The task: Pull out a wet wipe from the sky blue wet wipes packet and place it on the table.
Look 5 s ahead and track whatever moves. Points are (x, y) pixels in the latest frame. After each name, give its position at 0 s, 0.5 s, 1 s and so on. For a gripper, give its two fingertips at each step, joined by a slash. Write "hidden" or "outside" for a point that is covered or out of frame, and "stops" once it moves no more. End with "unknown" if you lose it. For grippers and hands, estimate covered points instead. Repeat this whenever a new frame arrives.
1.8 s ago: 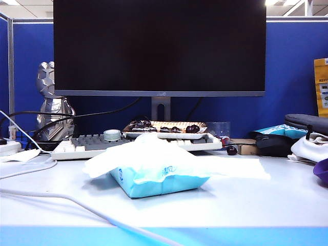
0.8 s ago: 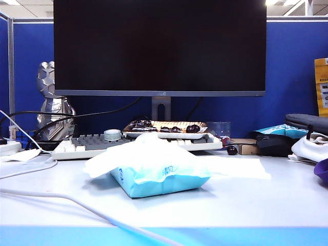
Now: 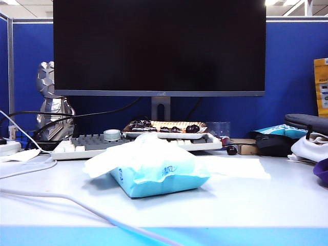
white wet wipe: (149, 143) (149, 143) (149, 143) (149, 143) (149, 143) (149, 143) (149, 146) (149, 142) (150, 125) (167, 106) (204, 106)
robot's right gripper: outside (190, 47)/(191, 50) (145, 108)/(162, 114) (157, 129)/(174, 131) (154, 142)/(170, 142) (145, 138)/(161, 140) (143, 140)/(155, 141) (148, 142)/(150, 142) (143, 100)/(145, 100) (165, 68)/(167, 67) (212, 64)/(214, 63)

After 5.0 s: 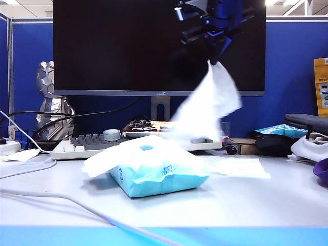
white wet wipe: (206, 107) (223, 115) (252, 128) (262, 156) (268, 171) stops
robot's right gripper: (213, 64)/(215, 64) (229, 71)/(231, 70) (259, 76)/(261, 75) (242, 81)/(269, 63) (256, 4)/(258, 3) outside outside outside outside outside outside

